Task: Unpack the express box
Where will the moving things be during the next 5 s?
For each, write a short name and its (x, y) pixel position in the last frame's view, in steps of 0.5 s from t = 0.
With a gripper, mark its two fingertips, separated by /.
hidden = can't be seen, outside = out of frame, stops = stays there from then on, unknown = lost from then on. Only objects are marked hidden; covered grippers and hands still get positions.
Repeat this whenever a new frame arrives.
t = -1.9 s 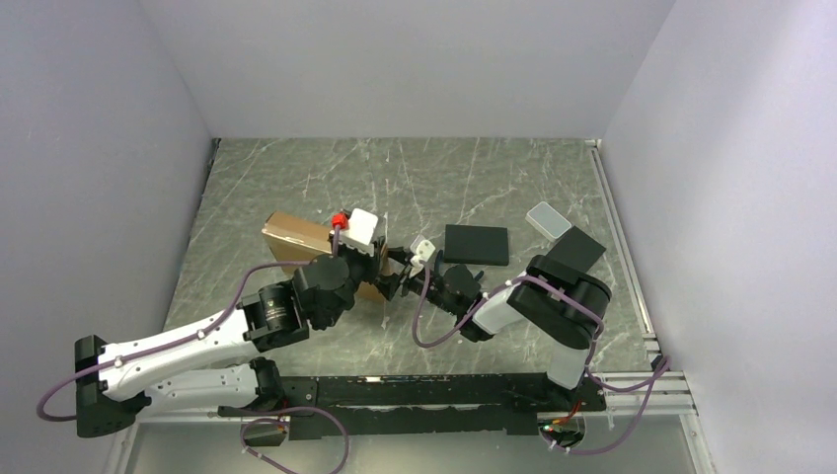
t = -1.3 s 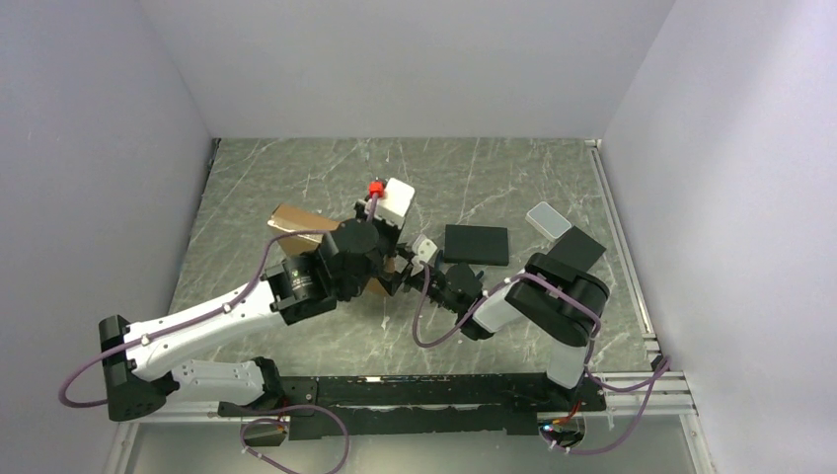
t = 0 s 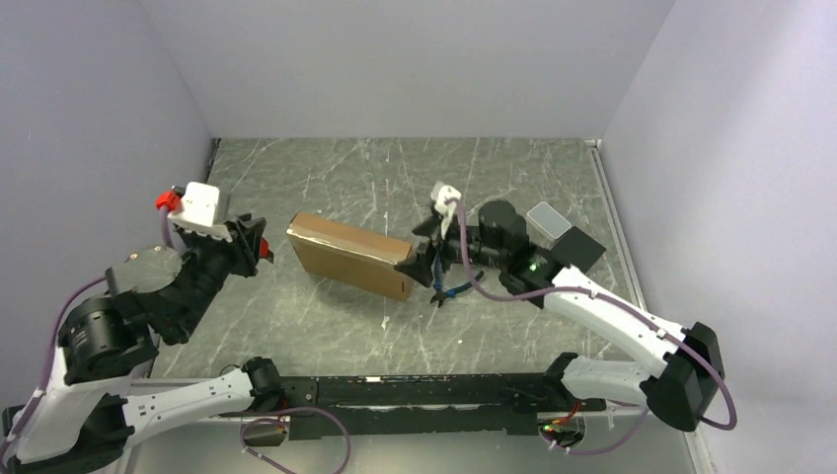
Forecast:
brown cardboard box: (351, 255) (351, 255) (349, 255) (349, 255) (351, 259) (374, 268) (401, 280) stops
red utility knife: (256, 247) (254, 258) (249, 263) (252, 262) (260, 260) (291, 245) (319, 220) (324, 221) (328, 222) stops
blue-handled pliers: (451, 280) (451, 280) (451, 280) (451, 280) (451, 280) (456, 281) (472, 283) stops
robot's left gripper: (257, 215)/(267, 217) (254, 226)/(263, 228) (247, 232)/(257, 235) (253, 231)/(262, 233) (260, 229)/(270, 231) (299, 220)/(308, 222) (311, 190)/(320, 192) (323, 197)/(331, 197) (326, 193)/(334, 194) (329, 197)/(337, 198) (325, 201)/(333, 202)
robot's right gripper: (394, 265)/(411, 231) (325, 226)/(347, 197) (324, 236)/(349, 209) (315, 246)/(340, 219) (320, 251)/(335, 229) (350, 263)/(362, 241) (377, 271)/(388, 249) stops

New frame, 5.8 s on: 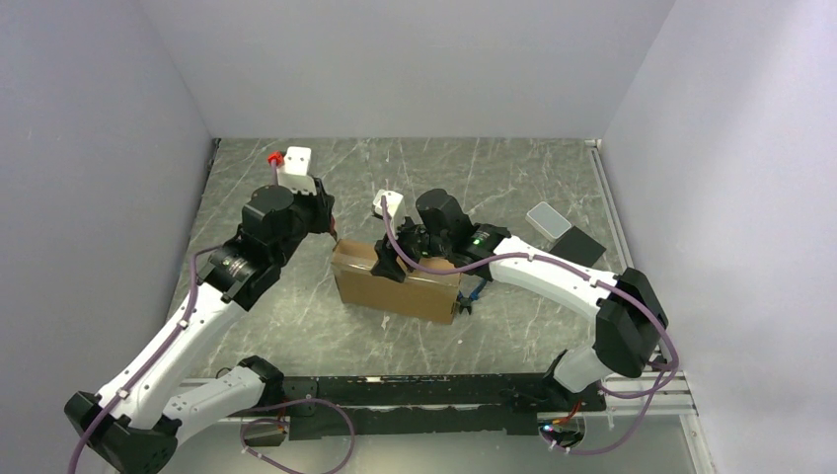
brown cardboard box: (396, 282) (396, 282) (395, 282) (389, 285) (386, 287) (385, 288) (384, 287) (383, 287) (381, 287) (380, 286) (376, 276)
red utility knife: (328, 223) (327, 226) (324, 231) (319, 235) (313, 240) (308, 244) (304, 248) (303, 250) (311, 237) (301, 200) (269, 213)
robot's left gripper: (325, 195)/(333, 196) (323, 200)/(331, 201) (322, 207)/(330, 208) (317, 212)/(325, 213) (312, 217)/(319, 218) (310, 221)/(318, 223) (305, 230)/(312, 231) (305, 230)/(313, 231) (310, 218)/(318, 218) (307, 163)/(315, 165) (256, 184)/(266, 186)
robot's right gripper: (372, 272)/(383, 250) (372, 272)/(382, 250) (371, 272)/(381, 250) (365, 275)/(377, 253) (362, 276)/(375, 254) (361, 276)/(374, 254) (359, 273)/(373, 253) (359, 272)/(373, 252) (357, 273)/(371, 253) (354, 273)/(369, 253) (359, 242)/(378, 235)

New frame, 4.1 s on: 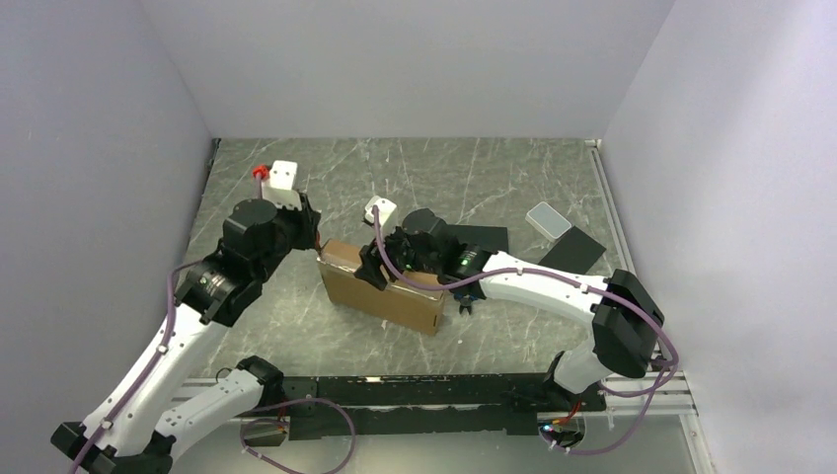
brown cardboard box: (381, 287) (379, 285) (375, 273) (364, 273) (360, 283) (355, 287) (341, 261) (333, 255) stops
red utility knife: (314, 233) (296, 188) (258, 223) (270, 235) (288, 240) (301, 244) (291, 244) (291, 237) (314, 228) (337, 218) (350, 218)
robot's left gripper: (311, 211)/(320, 212) (292, 157)/(301, 159) (253, 193)/(263, 194) (266, 213)/(275, 214) (292, 218)/(300, 219) (298, 222)/(306, 223) (288, 218)/(297, 219) (282, 214)/(290, 215) (329, 195)/(335, 198) (348, 192)/(353, 197) (367, 199)/(371, 204)
robot's right gripper: (356, 273)/(371, 253) (354, 270)/(370, 251) (363, 231)/(382, 230) (354, 229)/(378, 248) (389, 284)/(421, 278) (395, 348)/(404, 306) (340, 321)/(341, 283) (331, 288)/(352, 251) (364, 246)/(383, 221) (370, 233)/(375, 213) (370, 243)/(363, 223)

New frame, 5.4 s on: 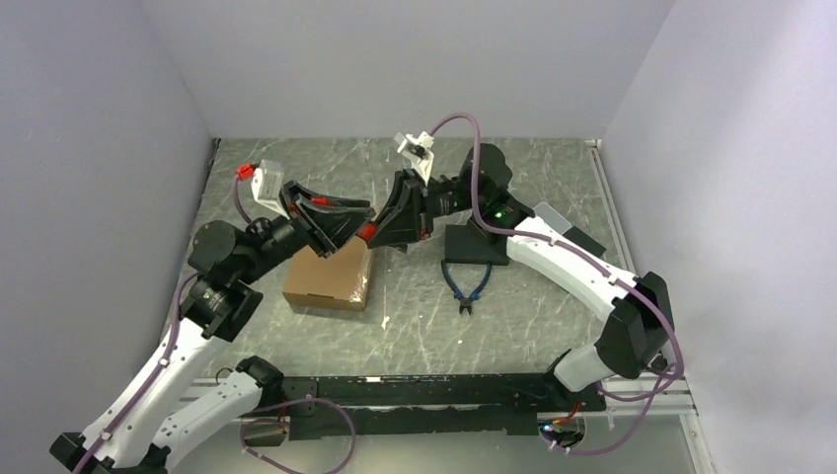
red utility knife: (351, 221) (354, 220) (356, 220) (352, 207) (352, 193) (360, 194) (367, 200) stops
robot's left gripper: (368, 201)/(373, 208) (364, 208)/(374, 217) (377, 212)/(379, 214) (343, 194)/(349, 197) (358, 178)/(365, 180) (358, 177)/(365, 178) (366, 183)/(373, 185) (371, 188)/(377, 190) (371, 188)/(377, 190) (372, 188)/(379, 190) (372, 181)/(378, 183)
robot's right gripper: (366, 240)/(365, 237) (368, 241)/(367, 237) (371, 244)/(370, 240) (400, 202)/(424, 189) (400, 224)/(418, 223) (386, 216)/(397, 218) (371, 242)/(381, 245) (368, 250)/(376, 254) stops

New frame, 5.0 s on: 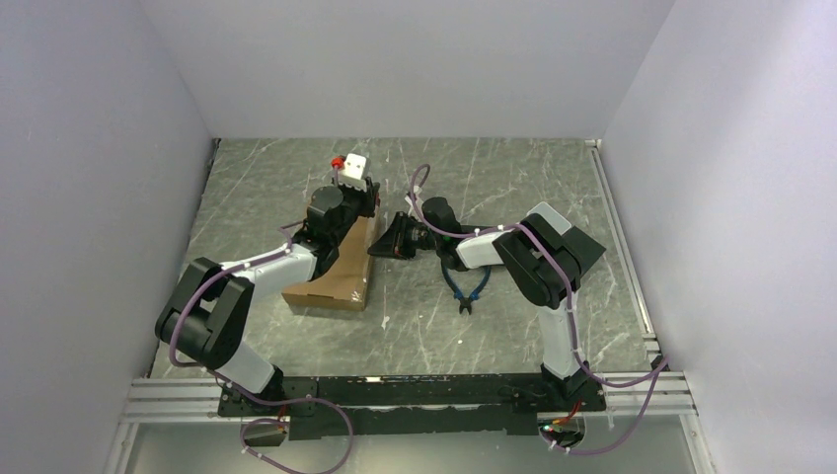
robot's left gripper: (372, 181)/(378, 183) (371, 182)/(377, 184) (371, 183)/(377, 185) (370, 184)/(376, 185) (368, 194)/(374, 196) (363, 182)/(369, 184) (364, 184)/(371, 185) (365, 182)/(372, 184) (366, 183)/(372, 185) (366, 189)/(372, 191) (361, 197)/(368, 198)

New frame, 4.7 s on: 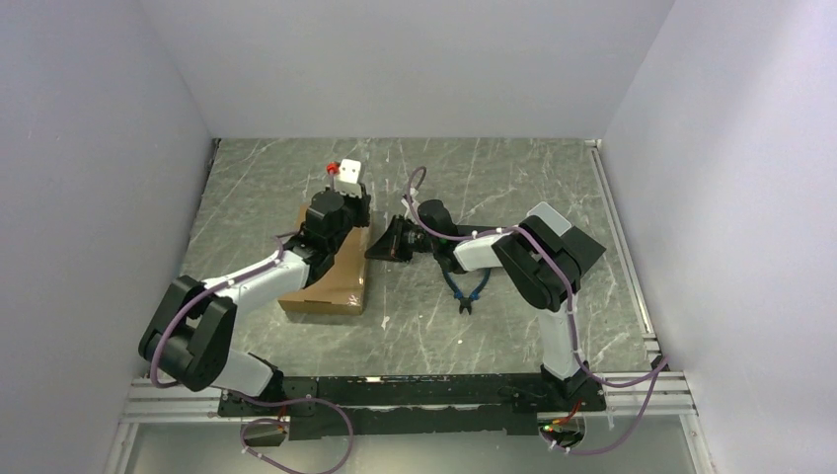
robot's left gripper: (363, 194)/(369, 196) (361, 197)/(368, 198) (364, 178)/(371, 179) (363, 183)/(369, 184) (364, 182)/(370, 183) (363, 188)/(370, 189) (362, 182)/(368, 183) (362, 183)/(368, 184) (362, 183)/(369, 184) (363, 186)/(369, 187) (360, 191)/(367, 192)
robot's right gripper: (367, 254)/(368, 254) (367, 253)/(370, 254) (344, 286)/(365, 269) (356, 281)/(371, 278) (353, 283)/(361, 282) stops

